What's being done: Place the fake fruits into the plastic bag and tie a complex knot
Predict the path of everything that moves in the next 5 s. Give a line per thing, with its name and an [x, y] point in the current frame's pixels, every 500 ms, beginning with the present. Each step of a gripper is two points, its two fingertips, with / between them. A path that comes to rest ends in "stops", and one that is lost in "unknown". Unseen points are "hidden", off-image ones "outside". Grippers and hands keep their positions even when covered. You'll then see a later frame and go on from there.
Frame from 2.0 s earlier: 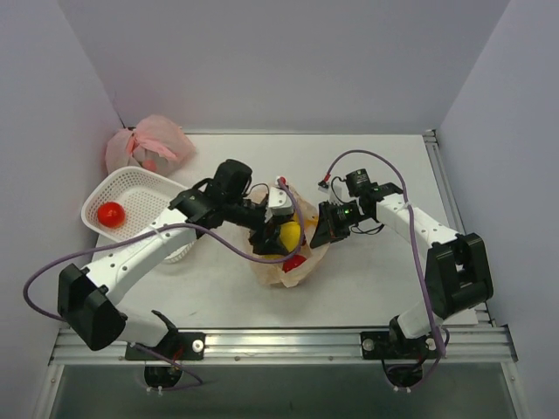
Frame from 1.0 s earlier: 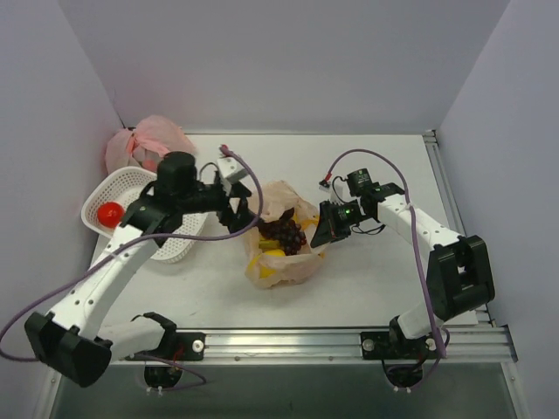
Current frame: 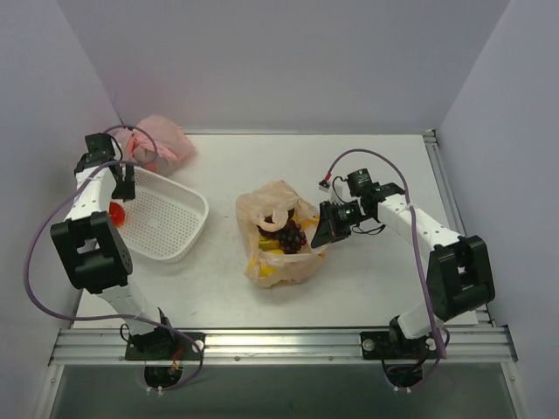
round red fruit: [111, 214] [111, 216] [115, 220] [130, 218] [171, 206] [252, 232] [291, 250] [297, 242] [293, 217] [294, 221] [296, 252]
robot's left gripper: [92, 201]/[123, 201] [91, 212]/[121, 210] [99, 217]/[128, 214] [115, 222]/[141, 218] [161, 186]/[187, 186] [251, 222]/[268, 239] [295, 238]/[307, 258] [299, 223]/[313, 244] [294, 198]/[312, 219] [297, 203]/[311, 219] [302, 239]/[313, 256]

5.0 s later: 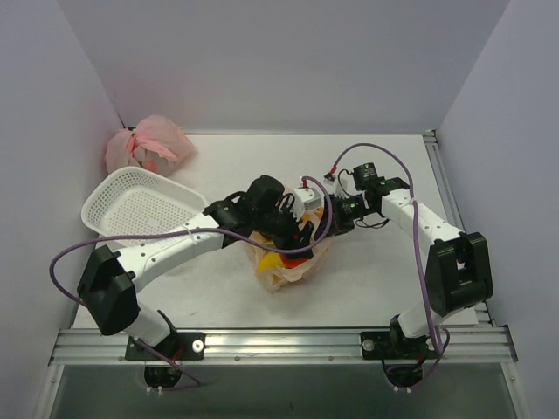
translucent orange plastic bag: [288, 239] [286, 237] [288, 237] [287, 241] [285, 239] [286, 239] [285, 241] [285, 235] [282, 234] [280, 231] [294, 218]
round red fruit: [295, 252] [303, 255] [302, 252] [305, 259] [307, 252] [309, 250] [315, 249] [317, 248] [317, 248] [314, 245] [311, 226]
yellow mango: [272, 262] [275, 263] [274, 263] [280, 264] [283, 263] [287, 263] [294, 262] [296, 262] [296, 262] [297, 261] [309, 254]
dark purple grapes: hidden hidden hidden [281, 235] [287, 228] [286, 232] [290, 232] [293, 228] [293, 228] [291, 226] [285, 219]
robot's left gripper: [301, 237]/[312, 254] [312, 239]/[325, 255] [315, 233]/[326, 255] [314, 216]/[324, 239] [288, 214]/[288, 238] [302, 230]/[300, 239] [295, 226]/[295, 226] [295, 204]/[295, 204] [294, 199]/[294, 199] [290, 200]/[290, 200] [271, 179]/[271, 179]
robot's right gripper: [315, 238]/[316, 238] [317, 241]/[318, 241] [318, 239]/[320, 239] [316, 233]/[318, 233] [314, 224]/[315, 224] [314, 222]/[317, 222] [311, 208]/[325, 208] [344, 191]/[364, 189] [324, 278]/[340, 266] [325, 265]/[327, 264] [359, 209]/[361, 208]

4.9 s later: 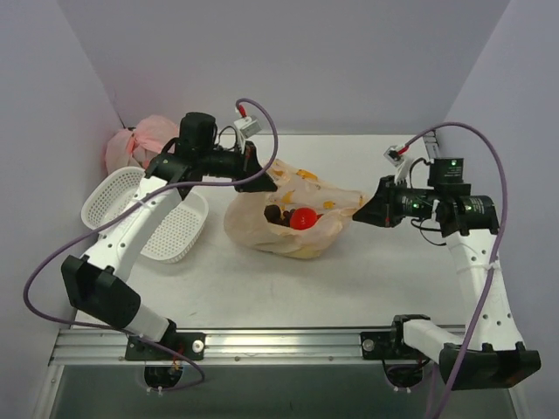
translucent orange plastic bag: [290, 215] [314, 238] [313, 244] [312, 249] [314, 251] [314, 249] [313, 245] [315, 237] [315, 239] [313, 238] [314, 234]
round red fruit: [303, 220] [355, 259] hidden hidden hidden hidden hidden hidden hidden hidden hidden
yellow mango: [303, 249] [343, 285] [339, 288] [337, 289] [337, 289] [337, 289] [337, 289] [331, 288] [327, 287] stops
dark purple grapes: [279, 216] [314, 236] [312, 242] [310, 247] [308, 249] hidden hidden hidden hidden hidden hidden
robot's left gripper: [277, 186]/[277, 186] [254, 194]/[254, 194] [261, 163]/[269, 189] [340, 220]/[338, 242] [346, 226]/[346, 226] [337, 205]/[337, 205] [342, 207]/[342, 207] [348, 201]/[348, 201] [355, 194]/[355, 194] [336, 176]/[336, 176] [343, 171]/[343, 171]
robot's right gripper: [353, 217]/[354, 216] [357, 209]/[359, 209] [349, 224]/[351, 223] [348, 232]/[349, 230] [354, 248]/[366, 229] [366, 237]/[383, 215] [353, 222]/[366, 199] [336, 237]/[351, 206] [326, 211]/[334, 204] [323, 219]/[334, 207] [315, 202]/[333, 197]

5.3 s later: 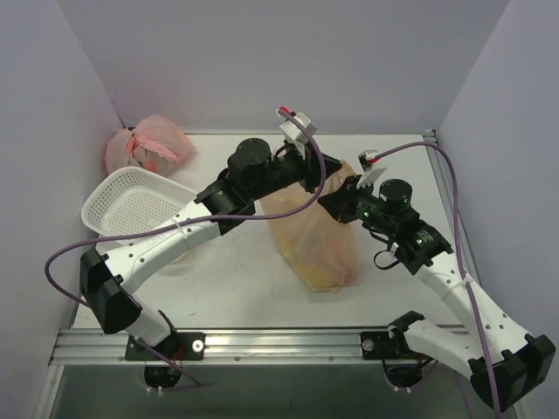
translucent orange plastic bag: [314, 230] [314, 229] [314, 231] [317, 227] [320, 202] [321, 213] [321, 222] [316, 227] [319, 229] [321, 233] [319, 234]
round red fruit: hidden hidden hidden hidden hidden hidden [358, 232] [355, 233] [355, 234] [353, 240] [352, 244]
yellow mango: [322, 279] [322, 281] [323, 283] [324, 280] [330, 252] [337, 255] [341, 258] [336, 258] [336, 258] [334, 261] [333, 264]
robot's left gripper: [340, 162]/[341, 163] [272, 135]/[290, 161] [290, 141]/[298, 171] [316, 162]/[316, 162] [256, 138]/[256, 138] [250, 186]/[250, 186] [260, 229]/[260, 229] [261, 264]/[261, 264] [278, 282]/[278, 282] [304, 247]/[304, 247] [312, 222]/[312, 222]
robot's right gripper: [319, 198]/[321, 198] [320, 208]/[322, 206] [319, 223]/[320, 221] [325, 228]/[326, 225] [366, 186]/[367, 185] [360, 190]/[361, 190] [349, 202]/[350, 203] [344, 217]/[346, 218] [340, 206]/[342, 207] [315, 218]/[316, 217] [318, 227]/[319, 225]

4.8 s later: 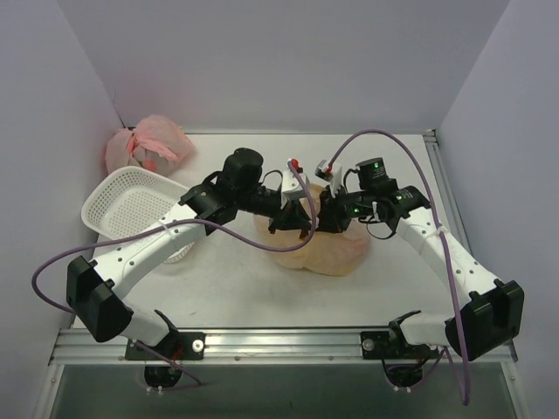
round red fruit: [352, 244] hidden hidden hidden hidden [352, 248] [349, 250] [345, 253] [345, 253] stops
yellow mango: [332, 264] [334, 264] [334, 264] [334, 264] [334, 264] [330, 266] [326, 270] [324, 273] stops
dark purple grapes: hidden [316, 223] [316, 225] hidden [323, 233] [317, 236] [315, 238] [314, 238] hidden hidden hidden
robot's left gripper: [314, 227]/[314, 227] [287, 212]/[288, 235] [248, 201]/[257, 232] [292, 190]/[290, 223] [318, 210]/[307, 242] [305, 228]/[305, 228] [312, 220]/[312, 220] [309, 223]/[309, 223] [310, 222]/[310, 222] [316, 217]/[316, 217] [312, 207]/[312, 207]
robot's right gripper: [311, 228]/[312, 226] [336, 221]/[338, 219] [337, 227]/[338, 225] [337, 230]/[338, 228] [337, 229]/[338, 227] [330, 231]/[331, 229] [324, 234]/[331, 214] [334, 242]/[350, 221] [326, 222]/[327, 220] [319, 240]/[323, 225] [319, 241]/[324, 225]

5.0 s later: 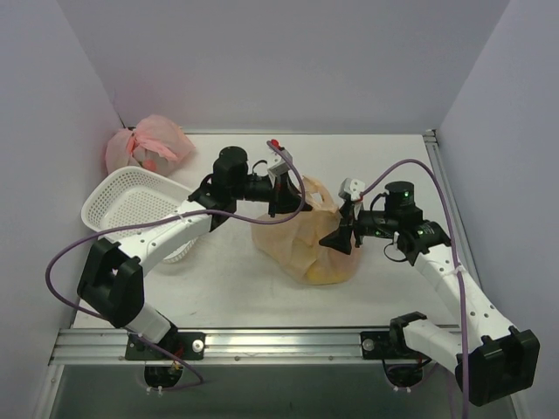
round red fruit: [342, 257] [342, 257] [342, 257] [342, 257] [342, 257] [342, 256] [342, 254] [342, 252] [342, 249] [338, 250] [323, 257]
yellow mango: [323, 275] [323, 275] [323, 275] [323, 275] [323, 275] [323, 275] [323, 275] [323, 275] [321, 273] [316, 273] [300, 270]
robot's left gripper: [312, 207]/[312, 207] [323, 215]/[323, 215] [319, 208]/[319, 214] [294, 167]/[297, 187] [305, 179]/[304, 198] [303, 190]/[303, 190] [287, 225]/[287, 225] [312, 245]/[312, 245] [304, 225]/[304, 225] [308, 228]/[308, 228] [300, 212]/[300, 212]
robot's right gripper: [319, 241]/[324, 225] [316, 231]/[321, 216] [316, 227]/[317, 224] [317, 228]/[318, 226] [318, 231]/[318, 229] [317, 229]/[318, 226] [313, 222]/[314, 221] [312, 219]/[313, 220] [323, 215]/[328, 219] [319, 224]/[322, 223] [318, 230]/[319, 229]

